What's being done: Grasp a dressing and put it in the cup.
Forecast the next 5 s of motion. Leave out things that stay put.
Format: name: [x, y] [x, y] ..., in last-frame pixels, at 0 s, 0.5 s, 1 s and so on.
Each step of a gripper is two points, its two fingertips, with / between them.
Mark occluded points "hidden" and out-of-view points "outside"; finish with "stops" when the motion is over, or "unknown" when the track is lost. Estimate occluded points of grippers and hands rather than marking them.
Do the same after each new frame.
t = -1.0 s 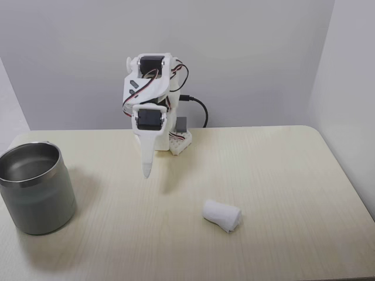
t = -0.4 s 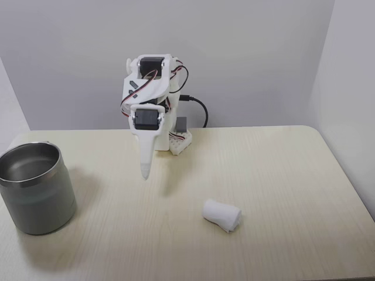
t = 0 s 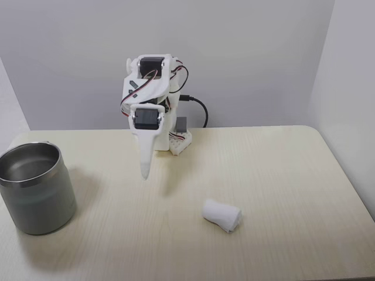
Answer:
white rolled gauze dressing: [222, 215] [222, 215] [222, 215] [222, 215] [222, 215] [220, 208] [216, 189] [212, 171] [171, 153] [74, 135] [23, 138]
white robot gripper: [145, 179]/[146, 175] [155, 132]/[155, 131] [178, 95]/[192, 115] [196, 149]/[205, 152] [215, 203]/[217, 190] [225, 227]/[224, 205] [223, 206]/[221, 187] [221, 184]/[219, 170] [175, 164]/[178, 153] [66, 144]/[81, 137] [10, 148]/[30, 140]

